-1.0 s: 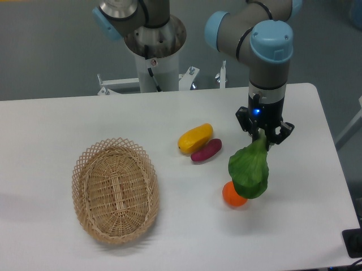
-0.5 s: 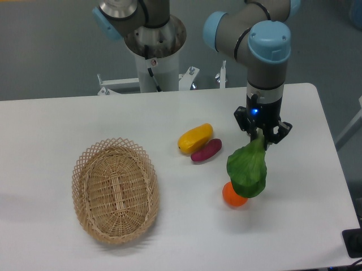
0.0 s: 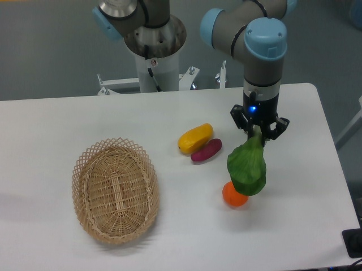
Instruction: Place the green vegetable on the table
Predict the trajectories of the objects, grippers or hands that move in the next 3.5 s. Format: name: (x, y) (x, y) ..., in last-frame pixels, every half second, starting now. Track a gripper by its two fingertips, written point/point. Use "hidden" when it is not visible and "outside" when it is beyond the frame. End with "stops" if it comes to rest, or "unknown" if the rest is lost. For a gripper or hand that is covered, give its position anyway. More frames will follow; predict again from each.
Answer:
green bok choy: (248, 164) (249, 166) (240, 187) (224, 209) (212, 213) (212, 212) stops
gripper: (264, 144)/(250, 140) (263, 144)/(248, 141) (244, 163)/(229, 163) (230, 184)/(215, 185) (221, 191)/(202, 190) (230, 190)/(198, 190) (257, 201)/(220, 201) (293, 173)/(254, 168)

